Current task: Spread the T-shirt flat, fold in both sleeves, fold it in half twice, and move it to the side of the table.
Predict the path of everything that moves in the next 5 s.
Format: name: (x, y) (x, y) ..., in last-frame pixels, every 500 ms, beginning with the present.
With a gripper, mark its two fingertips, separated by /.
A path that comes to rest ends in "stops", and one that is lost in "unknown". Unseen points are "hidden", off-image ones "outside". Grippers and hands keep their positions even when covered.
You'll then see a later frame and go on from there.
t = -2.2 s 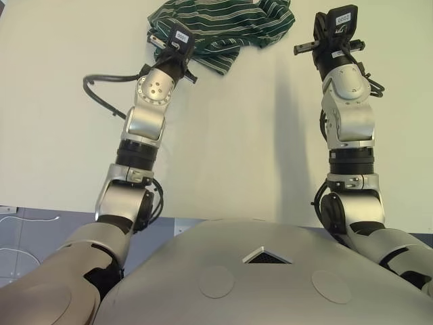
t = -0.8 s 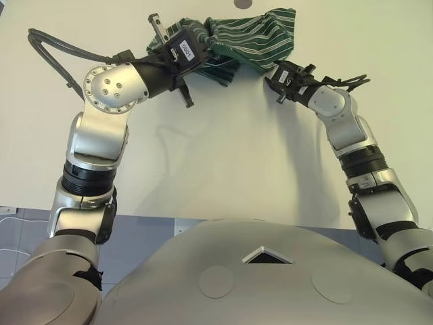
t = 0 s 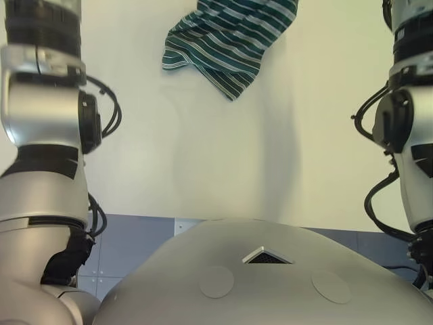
green striped T-shirt: (230, 37) (271, 25) (218, 82) (223, 137) (224, 137) (225, 136) (223, 132) (215, 122) (220, 119) (232, 123) (234, 124)
left gripper: outside outside (170, 139)/(169, 144) (195, 166)/(193, 174) (209, 144)/(209, 148) (208, 152)/(208, 156) (203, 143)/(204, 147) (182, 119)/(182, 123) (180, 82)/(180, 86) (149, 94)/(149, 97) (141, 142)/(142, 145)
right gripper: outside outside (278, 122)/(277, 118) (274, 137)/(273, 129) (258, 63)/(259, 59) (259, 67)/(260, 63) (268, 65)/(269, 61) (292, 59)/(294, 55) (266, 118)/(266, 115) (297, 164)/(297, 160) (301, 139)/(301, 137)

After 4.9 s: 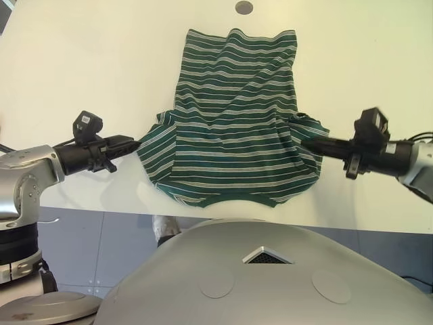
left gripper: (140, 142)/(141, 144) (145, 146)/(145, 149) (166, 138)/(167, 141) (188, 130)/(189, 134) (194, 132)/(195, 139) (178, 148)/(178, 162) (168, 167)/(168, 184) (182, 195)/(181, 202) (181, 190)/(180, 197) (187, 176)/(185, 189) (196, 177)/(192, 190)
right gripper: (301, 144)/(301, 142) (300, 121)/(300, 118) (309, 130)/(310, 127) (319, 139)/(319, 136) (323, 151)/(323, 145) (318, 165)/(318, 153) (311, 183)/(311, 168) (294, 215)/(294, 209) (308, 197)/(306, 190) (307, 183)/(306, 175) (296, 190)/(295, 183)

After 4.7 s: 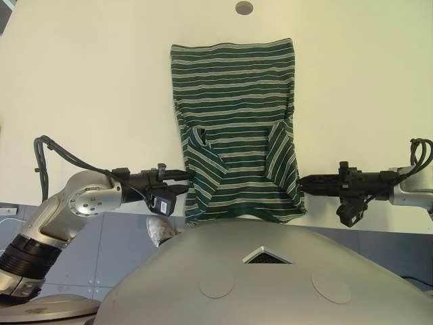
green striped T-shirt: (238, 131) (238, 131) (236, 130) (232, 100) (228, 78) (225, 91) (220, 105) (217, 111) (216, 111) (214, 109) (212, 106)
left gripper: (194, 175)/(191, 188) (197, 178)/(193, 190) (204, 169)/(203, 176) (195, 96)/(196, 101) (177, 41)/(179, 45) (175, 78)/(177, 82) (190, 120)/(191, 125) (198, 134)/(198, 138) (192, 136)/(191, 142) (181, 133)/(178, 143) (170, 131)/(166, 145)
right gripper: (298, 187)/(297, 181) (295, 191)/(294, 184) (294, 184)/(293, 179) (287, 108)/(287, 103) (272, 57)/(273, 53) (268, 108)/(268, 105) (242, 119)/(242, 115) (243, 84)/(244, 80) (252, 93)/(251, 87) (245, 129)/(241, 120) (238, 166)/(231, 152)

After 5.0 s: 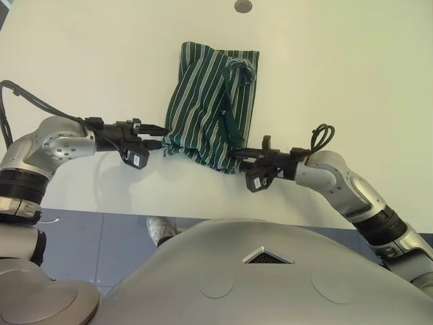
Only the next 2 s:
green striped T-shirt: (212, 106) (233, 106) (230, 96) (227, 93) (282, 74)
left gripper: (170, 131)/(166, 145) (194, 104)/(193, 112) (195, 69)/(198, 74) (198, 65)/(199, 69) (157, 41)/(160, 43)
right gripper: (238, 166)/(231, 152) (273, 118)/(273, 109) (266, 94)/(267, 87) (242, 78)/(243, 73) (277, 70)/(279, 66)

